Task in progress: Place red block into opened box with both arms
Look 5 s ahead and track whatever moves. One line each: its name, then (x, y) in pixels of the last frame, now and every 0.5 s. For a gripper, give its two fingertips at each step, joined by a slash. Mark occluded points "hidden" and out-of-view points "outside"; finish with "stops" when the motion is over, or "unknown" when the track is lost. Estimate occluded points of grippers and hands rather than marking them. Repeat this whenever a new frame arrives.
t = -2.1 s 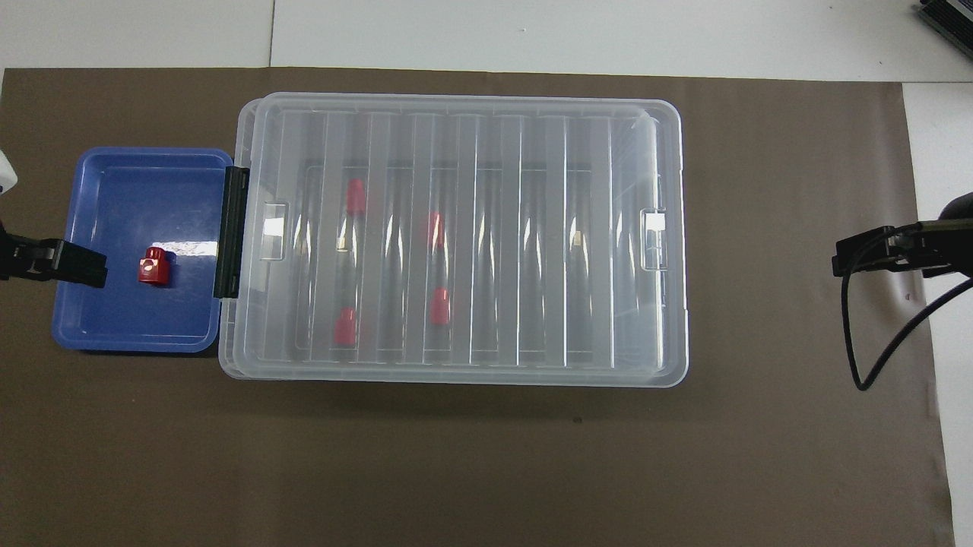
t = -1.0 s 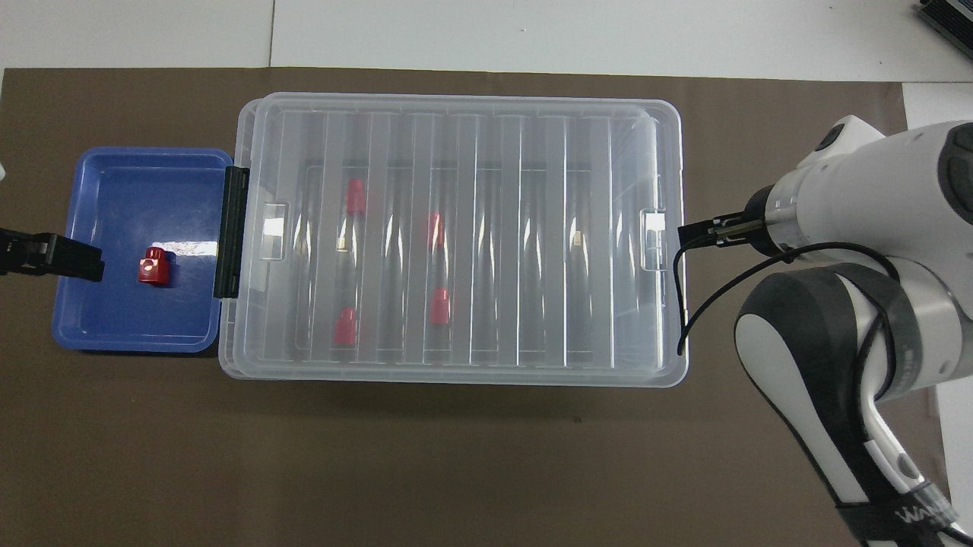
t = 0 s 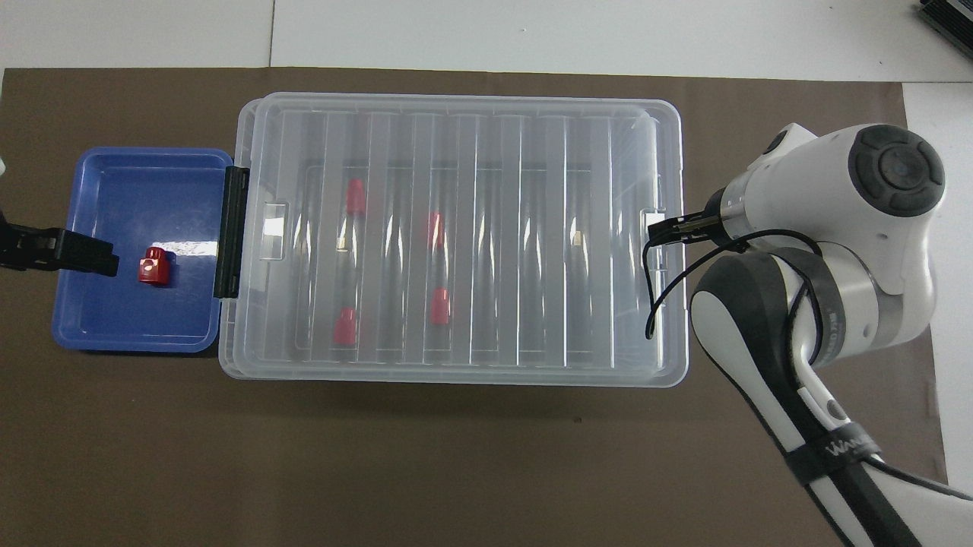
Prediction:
clear ribbed plastic lid: (464, 239) (478, 239) (495, 239) (519, 238) (536, 237) (554, 237) (566, 238) (573, 239) (583, 239) (593, 240) (601, 240)
red block: (154, 267) (154, 267) (154, 267) (154, 267) (154, 267) (154, 267) (154, 267) (154, 267) (136, 252) (146, 229) (194, 209)
robot's left gripper: (106, 263)/(19, 259) (104, 263)/(18, 259) (81, 241)/outside (94, 238)/(18, 241) (122, 242)/(55, 245) (156, 259)/(97, 262) (164, 263)/(107, 266) (167, 264)/(135, 265) (154, 258)/(133, 259) (139, 219)/(115, 221) (204, 196)/(179, 205)
robot's right gripper: (727, 225)/(666, 235) (743, 220)/(681, 234) (765, 218)/(701, 231) (788, 217)/(724, 228) (806, 217)/(740, 227) (829, 217)/(761, 226) (837, 218)/(769, 227) (842, 222)/(773, 231) (854, 224)/(784, 234) (873, 226)/(802, 237) (876, 225)/(804, 236)

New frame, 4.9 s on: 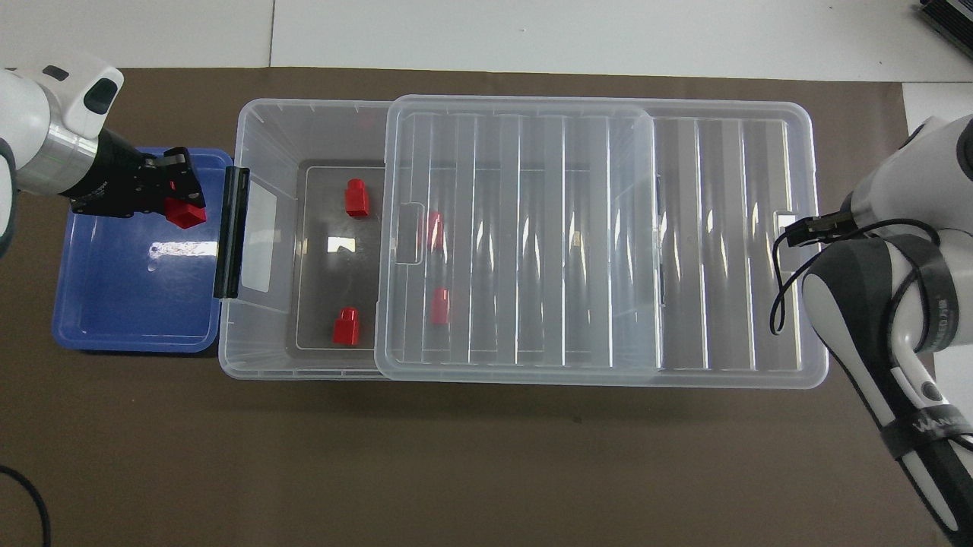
red block: (184, 210) (254, 205) (314, 217) (331, 237) (345, 250) stops
robot's left gripper: (191, 198)/(167, 206) (305, 193)/(283, 203) (326, 212)/(305, 221) (344, 235)/(324, 241) (356, 247)/(338, 253) (362, 247)/(331, 257) (374, 246)/(324, 264) (361, 239)/(306, 259) (340, 238)/(279, 260) (274, 222)/(200, 238) (159, 237)/(76, 239)
robot's right gripper: (876, 226)/(804, 237) (895, 222)/(817, 230) (908, 242)/(830, 242) (925, 273)/(843, 268) (926, 274)/(844, 268) (926, 274)/(844, 268) (926, 273)/(844, 267) (926, 274)/(844, 268) (926, 274)/(843, 268) (931, 266)/(853, 260) (905, 244)/(888, 244)

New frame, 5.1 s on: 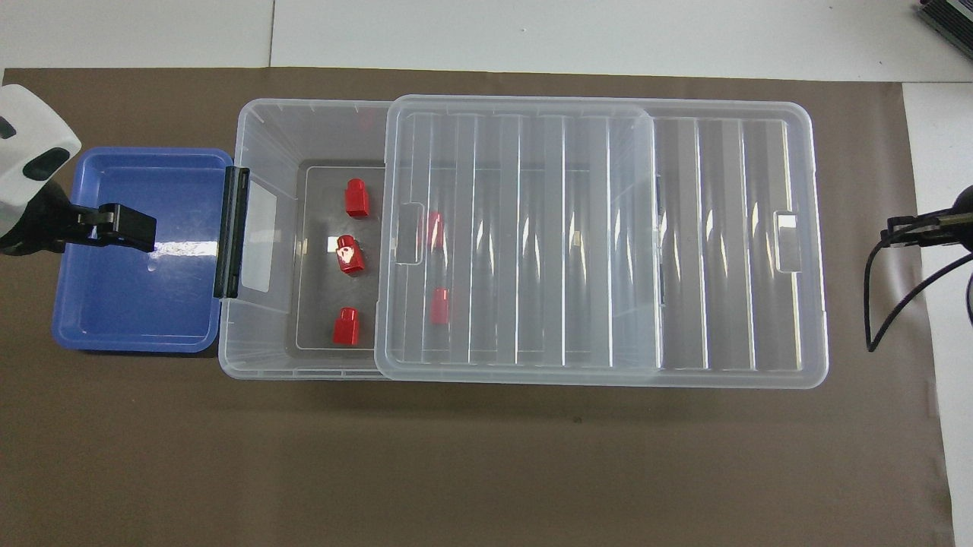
clear ribbed plastic lid: (601, 240) (601, 240) (600, 240) (585, 240) (553, 240) (540, 239) (519, 239) (492, 239) (470, 239) (460, 239) (459, 239)
robot's left gripper: (144, 239)/(60, 241) (120, 258)/(31, 259) (135, 259)/(48, 260) (137, 259)/(51, 260) (137, 258)/(50, 259) (135, 253)/(48, 254) (130, 237)/(44, 238) stops
robot's right gripper: (898, 238)/(885, 239) (841, 229)/(840, 229) (836, 225)/(835, 225) (806, 222)/(805, 222) (777, 222)/(776, 222) (763, 219)/(763, 219) (744, 218)/(743, 218) (712, 218)/(711, 218) (696, 216)/(696, 216) (686, 219)/(685, 219) (685, 220)/(684, 220)

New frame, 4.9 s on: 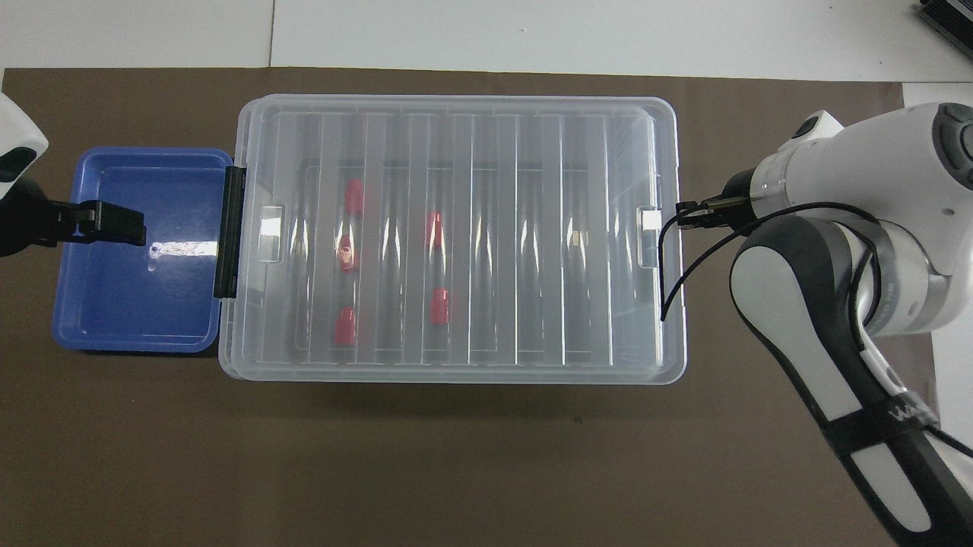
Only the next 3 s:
robot's right gripper: (685, 220)/(684, 220) (709, 215)/(708, 215) (801, 224)/(750, 226) (874, 265)/(796, 253) (899, 274)/(819, 266) (904, 273)/(823, 267) (913, 270)/(830, 267)

